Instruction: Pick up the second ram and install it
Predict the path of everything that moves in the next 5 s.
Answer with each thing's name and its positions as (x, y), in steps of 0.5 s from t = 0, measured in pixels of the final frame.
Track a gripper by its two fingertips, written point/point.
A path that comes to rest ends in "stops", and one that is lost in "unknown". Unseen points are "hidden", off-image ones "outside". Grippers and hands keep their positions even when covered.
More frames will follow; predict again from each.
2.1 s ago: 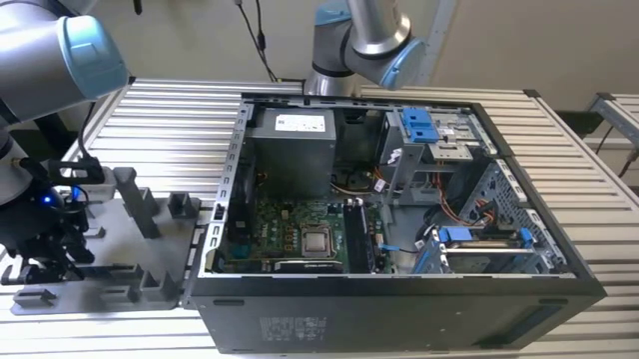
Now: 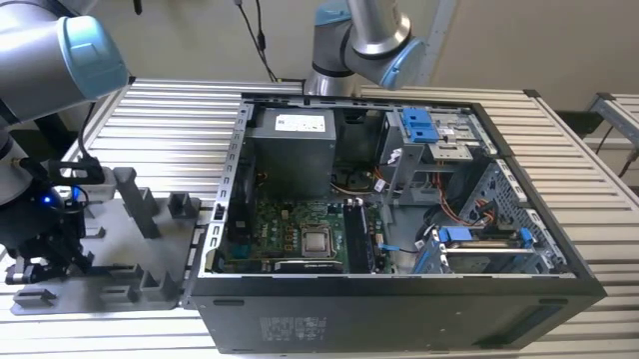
RAM stick: (82, 272) (82, 272) (80, 270) (77, 268) (75, 266) (74, 265) (72, 262) (70, 260) (69, 258) stops
gripper: (81, 274)/(79, 277) (81, 275)/(79, 277) (80, 274)/(79, 276) (76, 270)/(75, 273) (75, 269)/(73, 271) (73, 267)/(72, 269) (71, 265)/(70, 267) (69, 263)/(68, 265) (67, 261)/(66, 263) stops

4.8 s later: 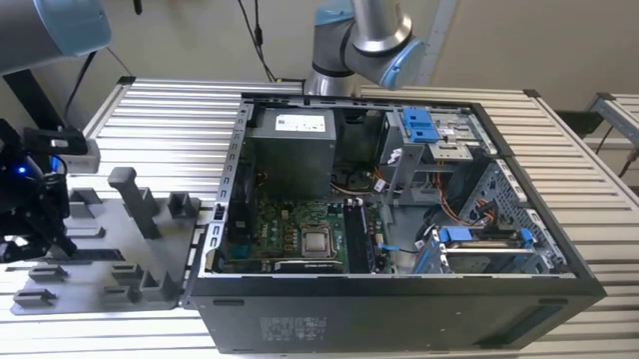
RAM stick: (66, 255) (65, 254) (63, 253) (62, 252) (61, 250) (60, 248) (59, 247) (57, 244) (55, 242) (52, 239) (50, 237)
gripper: (64, 258)/(63, 260) (63, 256)/(61, 259) (61, 255)/(60, 257) (60, 254)/(59, 256) (59, 253)/(57, 255) (57, 251)/(56, 253) (56, 249)/(54, 252) (54, 247)/(52, 249) (51, 245)/(50, 247) (48, 242)/(47, 244) (46, 239)/(44, 241)

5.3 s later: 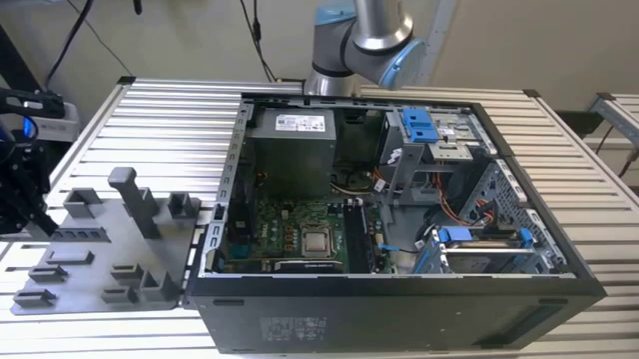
RAM stick: (49, 235) (47, 233) (44, 230) (42, 225) (38, 221) (34, 217) (29, 213) (26, 208) (22, 203) (17, 199) (13, 194)
gripper: (44, 237)/(42, 240) (41, 234)/(39, 237) (37, 231)/(36, 233) (34, 227)/(32, 230) (30, 223)/(28, 226) (26, 219)/(24, 222) (22, 215)/(20, 217) (17, 210)/(15, 212) (12, 205)/(10, 208) (8, 200)/(6, 203) (3, 196)/(1, 198)

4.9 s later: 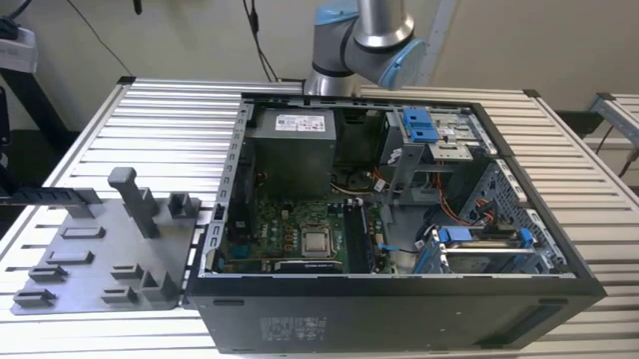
RAM stick: (14, 195) (8, 190) (2, 183) (0, 176) (0, 168) (0, 160) (0, 155) stops
gripper: (4, 197)/(2, 199) outside outside outside outside outside outside outside outside outside outside

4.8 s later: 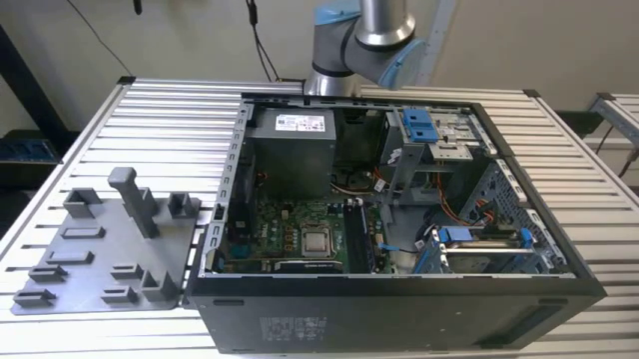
RAM stick: (0, 150) (1, 150) (13, 150) (28, 150) (44, 150) (60, 150) (75, 150) (91, 150) (108, 150) (124, 151) (140, 151)
gripper: outside outside outside (15, 149)/(13, 152) (32, 149)/(30, 151) (50, 149)/(48, 151) (68, 149)/(66, 151) (85, 148)/(84, 151) (103, 148)/(101, 151) (119, 148)/(118, 151) (136, 148)/(135, 150)

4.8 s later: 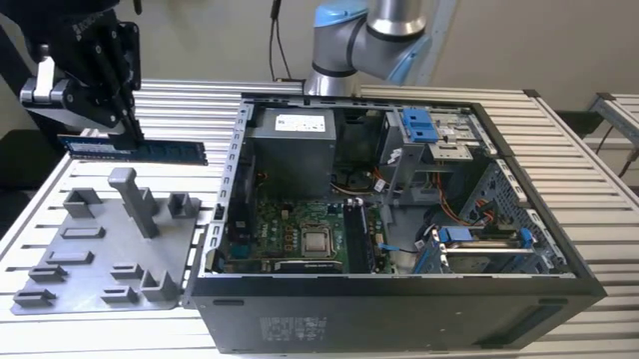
RAM stick: (134, 151) (150, 151) (166, 151) (180, 151) (195, 151) (211, 152) (226, 152) (240, 152) (255, 152) (271, 152) (287, 152)
gripper: (129, 148)/(128, 150) (146, 148)/(145, 150) (162, 148)/(161, 150) (178, 147)/(177, 150) (193, 147)/(193, 150) (209, 147)/(208, 149) (224, 147)/(223, 149) (238, 147)/(238, 149) (253, 147)/(253, 149) (270, 146)/(270, 149) (287, 146)/(287, 149)

